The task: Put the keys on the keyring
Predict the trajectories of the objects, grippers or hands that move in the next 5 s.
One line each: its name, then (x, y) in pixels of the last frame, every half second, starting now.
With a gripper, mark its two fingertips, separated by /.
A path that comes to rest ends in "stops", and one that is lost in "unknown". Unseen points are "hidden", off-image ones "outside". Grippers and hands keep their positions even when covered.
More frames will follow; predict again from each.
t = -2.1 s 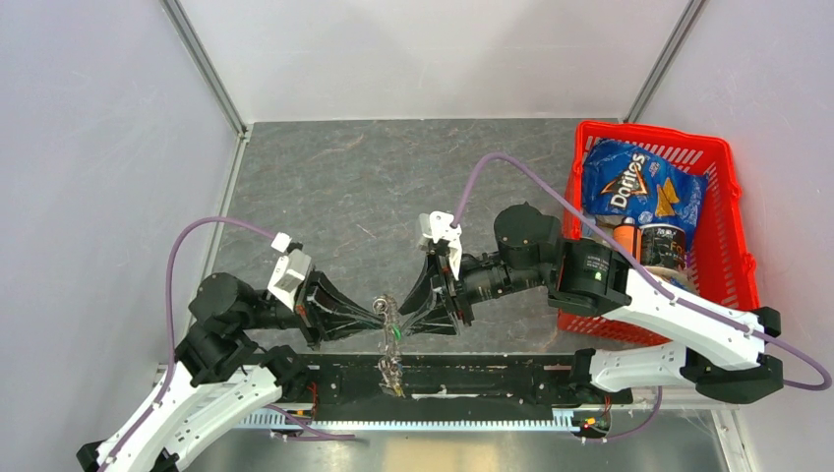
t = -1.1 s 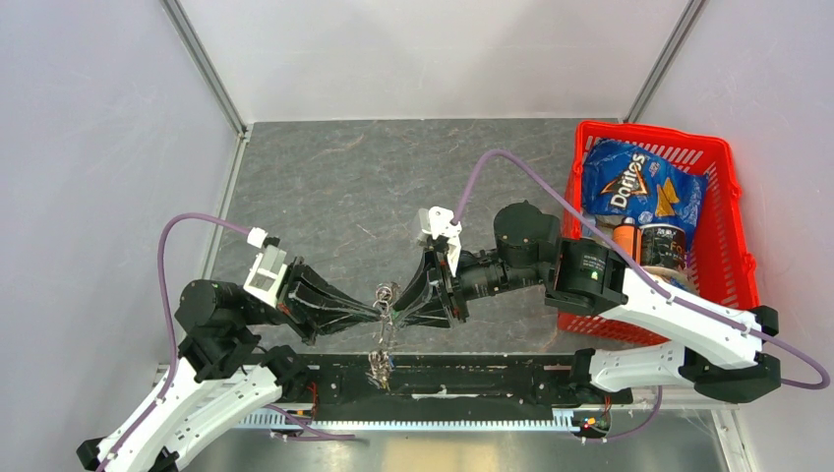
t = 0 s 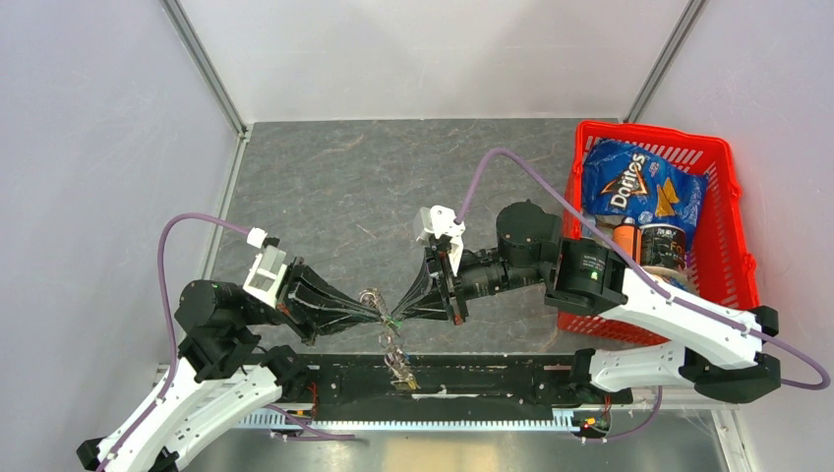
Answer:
large metal keyring with keys: (387, 338) (383, 335) (383, 336) (382, 336) (381, 335) (384, 338) (397, 354) (389, 364) stops
key with green tag: (392, 323) (390, 323) (392, 325) (395, 330) (396, 329) (399, 331) (417, 352) (413, 361) (406, 358) (407, 358) (403, 352)
robot's left gripper: (380, 313)/(380, 313) (380, 312)/(380, 312) (380, 312)/(380, 312) (380, 310)/(380, 310) (380, 307)/(380, 307) (380, 310)/(380, 310) (375, 334)/(370, 348) (380, 344)/(375, 357) (383, 345)/(379, 355) (383, 349)/(383, 349) (384, 345)/(384, 345)
robot's right gripper: (392, 314)/(392, 314) (394, 319)/(394, 319) (395, 324)/(393, 310) (386, 324)/(384, 310) (384, 320)/(383, 317) (385, 319)/(385, 319) (399, 344)/(399, 344) (394, 354)/(394, 354) (386, 351)/(386, 351) stops

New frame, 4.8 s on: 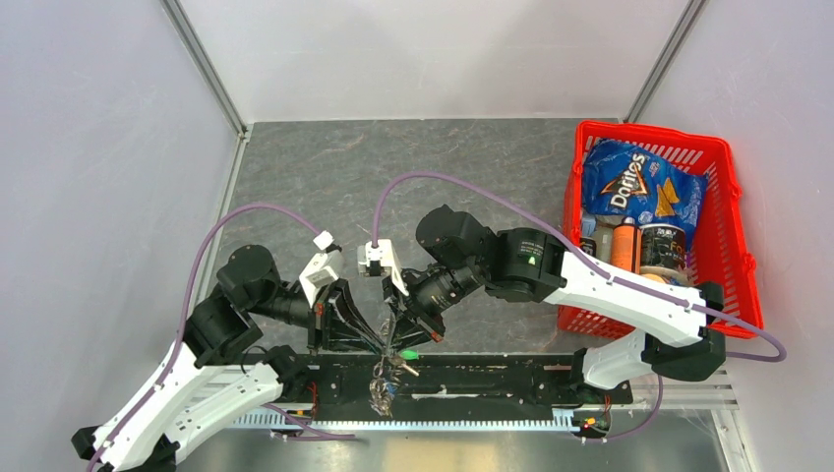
large metal keyring with keys: (386, 364) (384, 353) (382, 346) (381, 342) (378, 344) (377, 342) (379, 338) (379, 337) (378, 339) (379, 343) (391, 354)
key with green tag: (408, 359) (396, 345) (393, 341) (395, 342) (388, 343) (385, 345) (386, 340) (387, 338) (386, 338) (387, 341) (399, 356)
robot's left gripper: (384, 348)/(384, 348) (382, 337)/(382, 337) (379, 326)/(379, 326) (378, 325)/(378, 325) (377, 324)/(377, 324) (376, 319)/(376, 319) (375, 316)/(375, 316) (376, 315)/(376, 315) (376, 315)/(376, 315) (379, 322)/(379, 322) (391, 334)/(390, 336)
robot's right gripper: (387, 351)/(387, 351) (390, 349)/(388, 335) (393, 335)/(391, 317) (386, 326)/(386, 324) (386, 327)/(386, 327) (385, 331)/(385, 331) (385, 335)/(384, 322) (383, 328)/(382, 315) (379, 320)/(379, 318) (380, 328)/(380, 328) (391, 340)/(391, 340)

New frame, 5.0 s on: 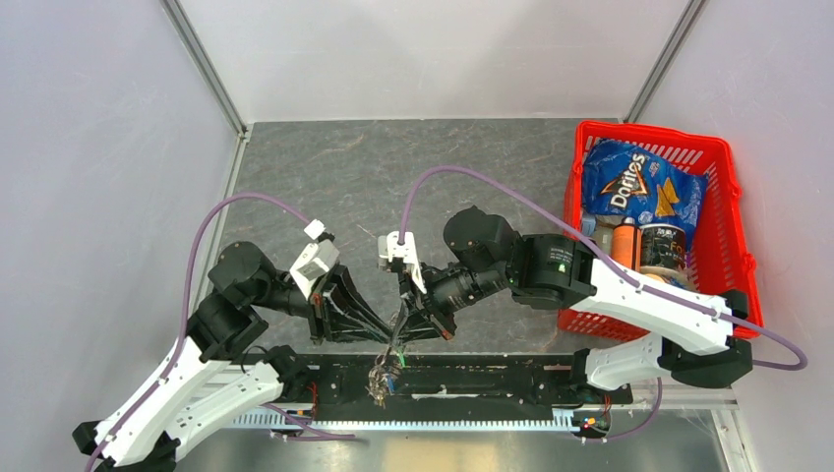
large metal keyring with keys: (391, 353) (390, 353) (389, 352) (388, 351) (387, 346) (385, 339) (383, 336) (380, 337) (380, 325) (380, 313) (379, 301)
key with green tag: (399, 356) (401, 351) (402, 347) (403, 346) (401, 345) (397, 340) (397, 337) (397, 333) (393, 320) (390, 307) (391, 287)
robot's left gripper: (391, 334)/(390, 336) (390, 334)/(390, 336) (392, 332)/(391, 334) (392, 333)/(391, 335) (388, 335)/(388, 335) (385, 326)/(385, 326) (384, 319)/(384, 319) (383, 315)/(383, 315) (383, 307)/(383, 307) (383, 295)/(383, 295) (376, 279)/(376, 279)
robot's right gripper: (392, 340)/(392, 340) (392, 335)/(392, 335) (392, 333)/(392, 333) (392, 334)/(392, 334) (390, 335)/(389, 334) (401, 331)/(400, 317) (393, 327)/(392, 318) (391, 322)/(391, 322) (388, 318)/(388, 318) (389, 307)/(389, 307) (399, 313)/(400, 304)

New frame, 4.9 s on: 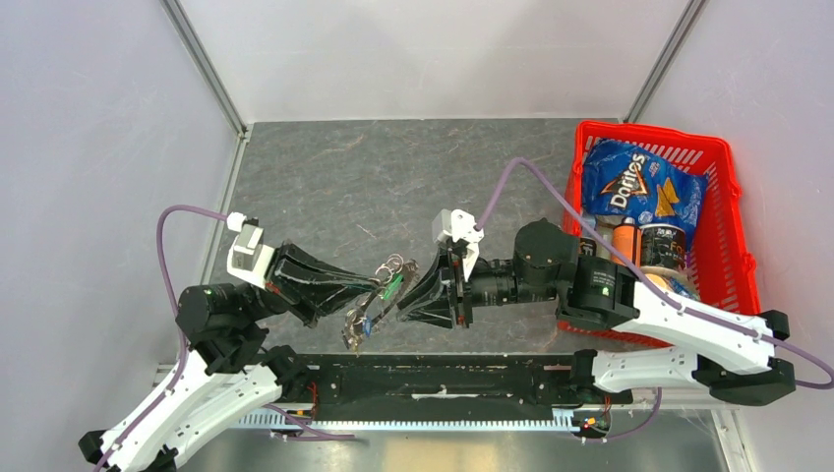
large metal keyring with keys: (379, 301) (380, 301) (380, 301) (378, 299) (377, 299) (376, 297) (374, 298) (387, 313) (394, 337) (392, 346) (389, 348)
key with green tag: (392, 286) (386, 301) (387, 299) (384, 293) (383, 292) (382, 293) (382, 296) (398, 313) (407, 335) (402, 343) (399, 344)
robot's left gripper: (376, 280)/(376, 280) (377, 274)/(377, 274) (375, 272)/(375, 272) (372, 272)/(372, 272) (371, 270)/(371, 270) (371, 270)/(371, 270) (370, 270)/(370, 270) (382, 293)/(379, 304) (383, 317)/(380, 329) (386, 320)/(383, 332) (386, 324)/(383, 333)
robot's right gripper: (397, 314)/(397, 305) (404, 296)/(405, 286) (389, 284)/(391, 271) (381, 280)/(383, 266) (377, 277)/(379, 265) (374, 275)/(376, 265) (374, 273)/(374, 273) (390, 293)/(390, 293) (398, 328)/(398, 328) (393, 334)/(393, 334) (388, 333)/(388, 333)

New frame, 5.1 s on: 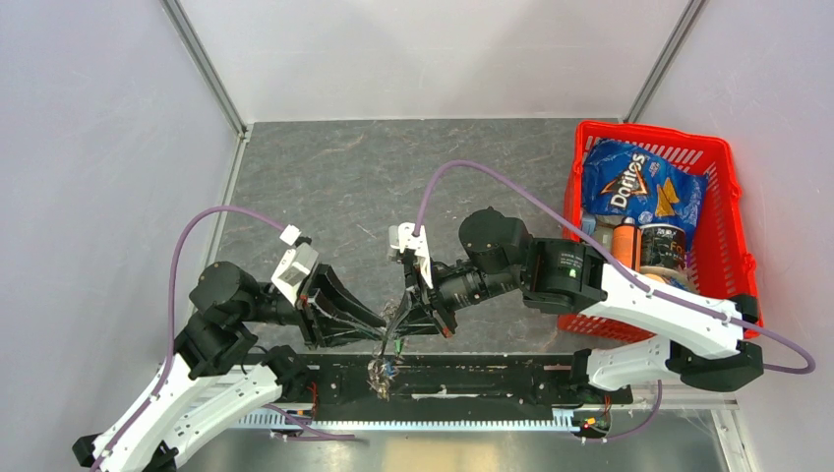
large metal keyring with keys: (387, 348) (387, 348) (391, 352) (385, 343) (385, 341) (383, 340) (382, 339) (380, 338) (384, 327) (400, 301) (401, 278)
key with green tag: (399, 344) (396, 344) (397, 343) (392, 340) (389, 338) (385, 334) (384, 335) (383, 334) (384, 314) (393, 288) (396, 268)
robot's left gripper: (386, 324)/(384, 332) (387, 327)/(387, 327) (386, 326)/(386, 326) (381, 319)/(381, 319) (379, 318)/(379, 318) (378, 317)/(378, 317) (377, 314)/(377, 314) (375, 312)/(375, 312) (376, 305)/(376, 305) (393, 271)/(393, 271) (406, 249)/(406, 249)
robot's right gripper: (388, 333)/(388, 333) (388, 334)/(388, 334) (388, 332)/(388, 331) (388, 329)/(387, 314) (388, 328)/(387, 315) (387, 321)/(387, 321) (386, 322)/(386, 322) (385, 328)/(385, 328) (401, 322)/(402, 303) (436, 292)/(446, 273) (462, 289)/(476, 275)

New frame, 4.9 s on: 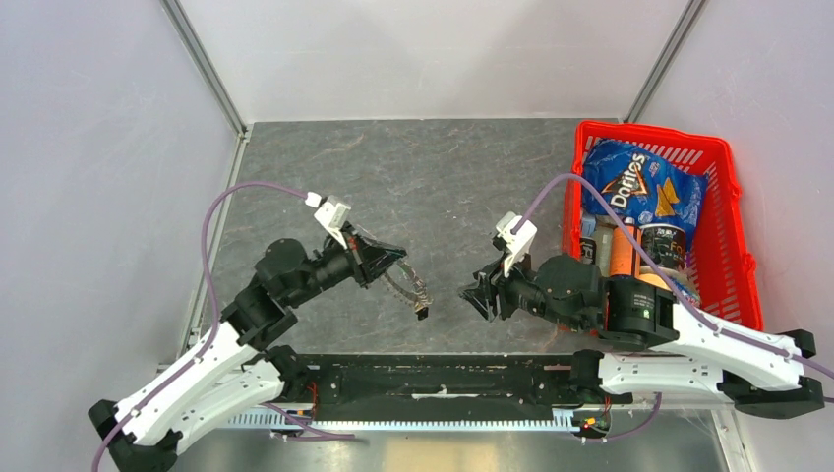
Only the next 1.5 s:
large metal keyring with keys: (401, 278) (401, 282) (390, 298) (401, 290)
robot's left gripper: (405, 250)/(405, 250) (401, 255)/(401, 255) (409, 260)/(409, 260) (421, 231)/(439, 232)
robot's right gripper: (459, 289)/(473, 274) (471, 294)/(486, 280) (474, 301)/(503, 278) (472, 298)/(506, 279)

